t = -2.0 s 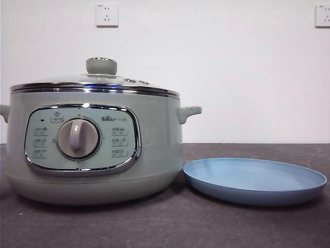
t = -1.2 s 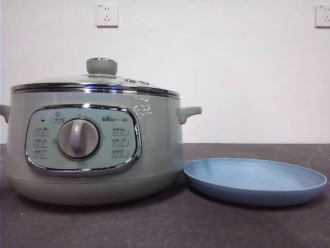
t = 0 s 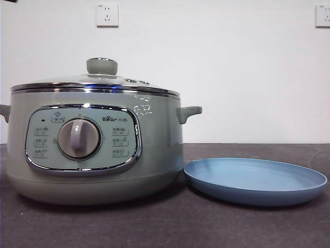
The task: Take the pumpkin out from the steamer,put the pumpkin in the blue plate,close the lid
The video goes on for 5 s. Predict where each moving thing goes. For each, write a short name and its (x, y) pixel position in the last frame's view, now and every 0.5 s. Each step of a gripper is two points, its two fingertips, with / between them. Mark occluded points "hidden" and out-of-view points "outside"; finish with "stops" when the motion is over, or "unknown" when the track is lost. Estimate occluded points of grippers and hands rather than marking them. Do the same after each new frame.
glass steamer lid: (95, 81) (95, 81) (95, 81) (95, 81) (95, 81) (95, 77) (81, 46) (43, 6) (6, 0) (0, 0) (0, 0)
left gripper: (16, 1)/(44, 0) (64, 21)/(98, 1) (86, 57)/(121, 42) (89, 72)/(119, 62) (90, 70)/(116, 64) (90, 65)/(114, 61) (76, 28)/(100, 23) outside outside outside outside
right gripper: outside outside outside outside outside outside (280, 17)/(294, 0) (221, 33)/(238, 0) (100, 70)/(141, 73) (79, 128)/(115, 134) (142, 58)/(179, 57)

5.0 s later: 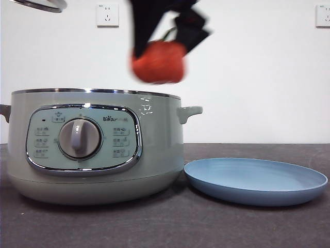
glass steamer lid: (0, 0) (5, 0) (8, 0) (9, 0) (44, 9) (91, 59) (96, 74) (98, 79) stops
orange pumpkin: (159, 61) (297, 55) (267, 133) (258, 166) stops
left gripper: outside outside outside outside outside (89, 40)/(114, 37) (94, 59)/(118, 57) (94, 65)/(119, 63) (94, 67)/(119, 64) (92, 66)/(124, 60) outside
right gripper: (137, 58)/(173, 58) (268, 64)/(317, 46) (240, 137)/(283, 125) (227, 167)/(274, 159) (226, 91)/(276, 95) (261, 34)/(314, 41) (265, 36)/(318, 42) (265, 36)/(318, 42) (266, 37)/(319, 43) (266, 37)/(320, 44) outside

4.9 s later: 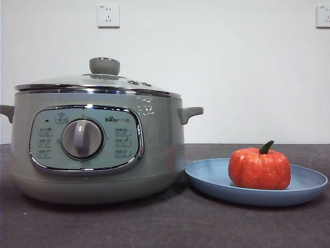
right gripper: outside outside (324, 8)/(329, 14) (329, 21)/(329, 26) outside outside outside outside outside outside outside

